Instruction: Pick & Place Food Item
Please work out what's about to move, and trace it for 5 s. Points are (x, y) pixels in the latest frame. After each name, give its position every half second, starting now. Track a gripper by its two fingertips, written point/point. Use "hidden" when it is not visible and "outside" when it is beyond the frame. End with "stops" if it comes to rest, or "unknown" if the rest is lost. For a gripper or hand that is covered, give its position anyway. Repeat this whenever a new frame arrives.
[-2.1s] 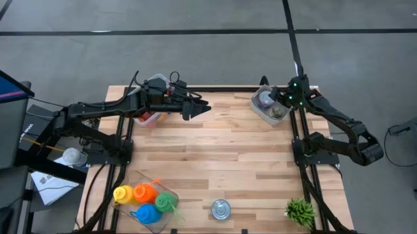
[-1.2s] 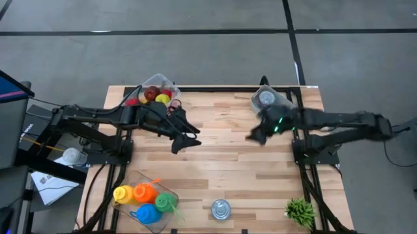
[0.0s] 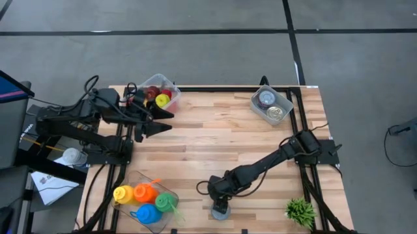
silver tin can: (221, 209) (223, 204) (220, 195) (217, 193) (218, 192) (218, 192) (218, 193) (223, 185) (232, 172) (243, 155) (253, 125)
robot's right gripper: (217, 204)/(222, 193) (224, 197)/(224, 197) (233, 187)/(233, 187) (220, 191)/(220, 190) (218, 184)/(223, 176) (220, 187)/(223, 181) (222, 185)/(222, 184) (226, 178)/(226, 178) (235, 165)/(235, 165) (249, 151)/(249, 151) (259, 122)/(259, 122)

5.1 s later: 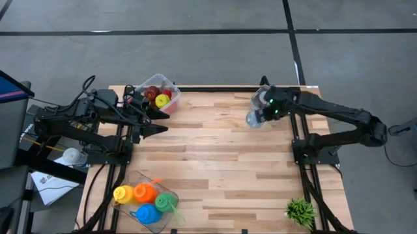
silver tin can: (255, 118) (264, 114) (273, 109) (275, 110) stops
robot's left gripper: (170, 118)/(168, 129) (169, 119)/(168, 131) (169, 117)/(169, 128) (169, 117)/(169, 128) (169, 115)/(169, 126) (168, 112)/(168, 123) (148, 105)/(148, 107) (138, 115)/(138, 115) (138, 119)/(138, 119) (135, 115)/(135, 115) (139, 119)/(139, 119)
robot's right gripper: (262, 116)/(262, 116) (279, 104)/(279, 104) (282, 106)/(282, 106) (284, 110)/(284, 110) (284, 111)/(284, 111) (281, 102)/(286, 102) (279, 97)/(279, 96) (262, 125)/(262, 125) (261, 128)/(261, 128) (285, 122)/(285, 122) (274, 134)/(274, 134)

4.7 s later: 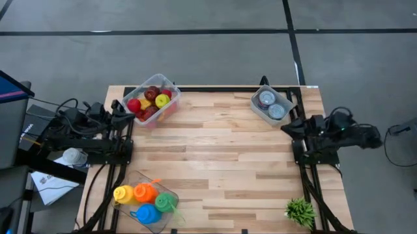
robot's left gripper: (136, 116)/(136, 116) (145, 123)/(145, 123) (160, 136)/(160, 136) (162, 144)/(162, 144) stops
robot's right gripper: (282, 127)/(282, 127) (269, 137)/(269, 137) (267, 139)/(267, 139) (263, 141)/(263, 141) stops

